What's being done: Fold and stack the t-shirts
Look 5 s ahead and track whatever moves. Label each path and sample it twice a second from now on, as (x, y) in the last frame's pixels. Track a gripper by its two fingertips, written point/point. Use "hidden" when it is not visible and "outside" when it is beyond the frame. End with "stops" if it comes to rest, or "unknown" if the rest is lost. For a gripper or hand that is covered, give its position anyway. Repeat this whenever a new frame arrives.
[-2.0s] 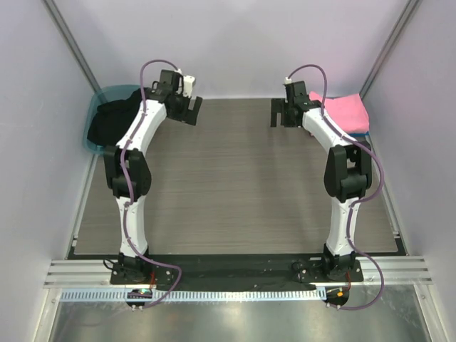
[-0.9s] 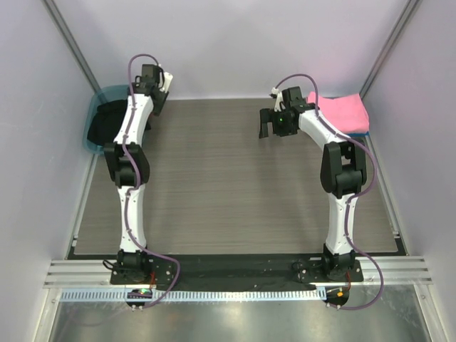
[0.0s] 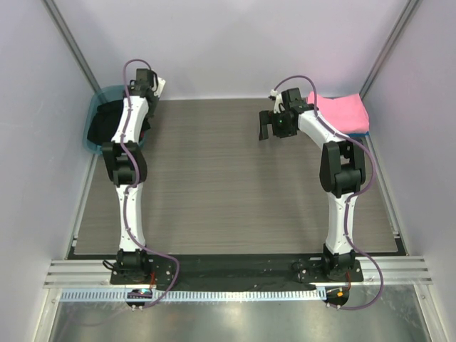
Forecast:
black t-shirt: (118, 120) (122, 116) (170, 93) (242, 128) (259, 146) (259, 146) (259, 146) (259, 146) (259, 146) (258, 144) (251, 137)
teal plastic basket: (116, 120) (118, 120) (127, 123) (127, 123) (127, 123) (125, 123) (120, 121) stops
robot's left gripper: (143, 116)/(143, 116) (135, 98)/(135, 98) (176, 57)/(176, 57) (200, 87)/(210, 99) (182, 129)/(192, 136) (167, 134)/(177, 140) (157, 133)/(167, 139) (183, 132)/(194, 137) (187, 139)/(198, 144) (181, 135)/(192, 140) (161, 125)/(174, 131)
robot's right gripper: (260, 139)/(279, 137) (264, 127)/(284, 122) (273, 103)/(293, 104) (283, 109)/(303, 111) (283, 116)/(303, 118) (280, 118)/(300, 120) (278, 119)/(297, 120) (264, 151)/(276, 141) (249, 136)/(259, 125) (254, 128)/(254, 128) (244, 76)/(244, 76)

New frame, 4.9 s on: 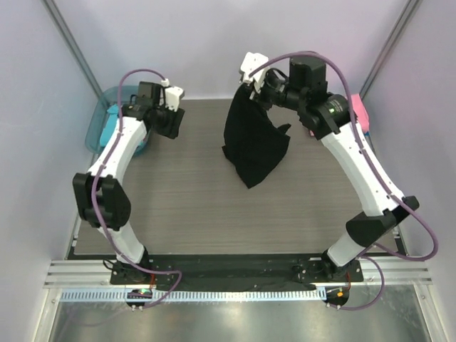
black t-shirt: (254, 138) (240, 131) (244, 144) (246, 148) (248, 145) (238, 139) (230, 144) (251, 168) (254, 175) (251, 173) (249, 171)
robot's left gripper: (166, 129)/(179, 134) (153, 111)/(168, 119) (196, 153)/(206, 163) (211, 171)/(219, 182) (211, 167)/(211, 167) (169, 103)/(169, 103) (163, 92)/(163, 93) (172, 156)/(172, 156) (188, 162)/(188, 162) (177, 121)/(188, 125) (179, 123)/(191, 127)
robot's right gripper: (244, 88)/(244, 88) (256, 31)/(256, 31) (265, 83)/(265, 83) (282, 86)/(282, 86) (284, 88)/(284, 88) (300, 88)/(300, 88) (291, 109)/(291, 109) (308, 117)/(308, 117) (280, 136)/(280, 136) (282, 121)/(290, 116) (286, 169)/(291, 166)

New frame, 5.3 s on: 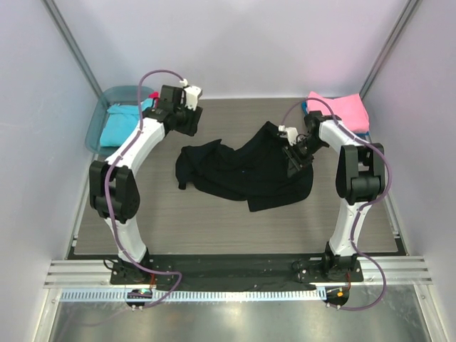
robot's left gripper: (185, 126)/(196, 130) (188, 128)/(199, 133) (188, 128)/(199, 133) (189, 128)/(200, 133) (189, 129)/(200, 135) (192, 130)/(203, 135) (190, 129)/(201, 135) stops
robot's right gripper: (289, 176)/(294, 173) (293, 178)/(298, 175) (291, 181)/(296, 178) (291, 178)/(294, 177) (292, 181)/(296, 179) (293, 180)/(295, 179) (292, 170)/(292, 170) (289, 158)/(295, 156) (294, 174)/(301, 173) (293, 180)/(299, 180) (291, 179)/(296, 179)

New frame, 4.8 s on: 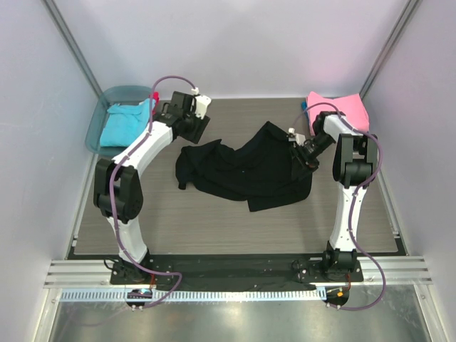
robot's left gripper: (189, 132)/(200, 138) (190, 133)/(201, 139) (191, 134)/(202, 140) (192, 134)/(202, 140) (192, 134)/(203, 140) (192, 134)/(203, 140) (192, 134)/(203, 140) (193, 135)/(204, 141) (193, 135)/(204, 141) (188, 137)/(200, 146) (190, 137)/(202, 149)
robot's right gripper: (292, 180)/(298, 180) (290, 178)/(295, 178) (289, 182)/(292, 182) (290, 182)/(292, 182) (288, 182)/(291, 182) (290, 184)/(294, 184) (290, 185)/(294, 185) (290, 185)/(294, 185) (292, 181)/(292, 181) (289, 119)/(289, 119) (286, 117)/(286, 117)

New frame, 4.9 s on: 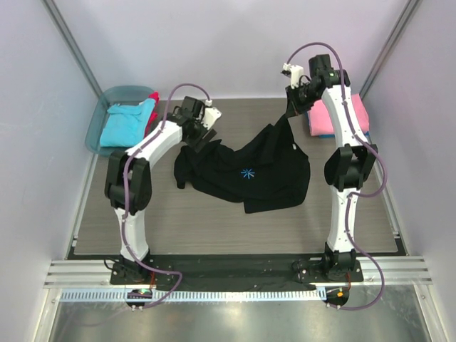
robot's left gripper: (189, 137)/(201, 148) (195, 147)/(206, 158) (196, 158)/(196, 158) (179, 147)/(180, 148) (166, 113)/(176, 119) (199, 144)/(206, 153) (192, 150)/(197, 156) (181, 163)/(185, 168) (173, 170)/(177, 175) (173, 173)/(176, 176) (175, 171)/(175, 171)
robot's right gripper: (286, 117)/(286, 117) (286, 121)/(286, 121) (288, 120)/(288, 120) (316, 77)/(316, 77) (299, 101)/(299, 101) (298, 100)/(298, 100) (298, 102)/(298, 102) (296, 103)/(296, 103) (292, 107)/(292, 107) stops

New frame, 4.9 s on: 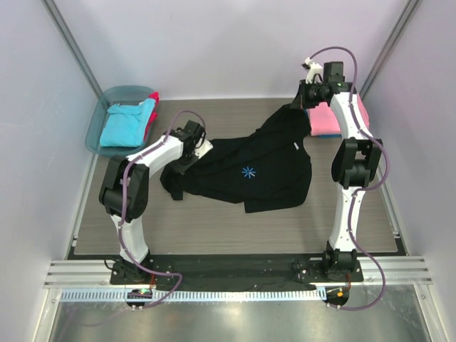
black t-shirt: (248, 164) (248, 161) (244, 146) (253, 147) (260, 151) (252, 160) (244, 169) (239, 175) (238, 170) (237, 166) (237, 166)
robot's left gripper: (175, 171)/(175, 171) (169, 147)/(169, 147) (151, 112)/(151, 112) (102, 105)/(102, 105) (32, 105)/(32, 105) (57, 63)/(57, 63) (145, 103)/(145, 103) (163, 103)/(163, 103) (163, 86)/(163, 86) stops
robot's right gripper: (290, 107)/(290, 107) (303, 91)/(303, 91) (339, 48)/(339, 48) (435, 23)/(435, 23) outside outside (336, 77)/(336, 77) (302, 92)/(302, 92) (308, 76)/(308, 76) (306, 80)/(306, 80) (309, 80)/(309, 80)

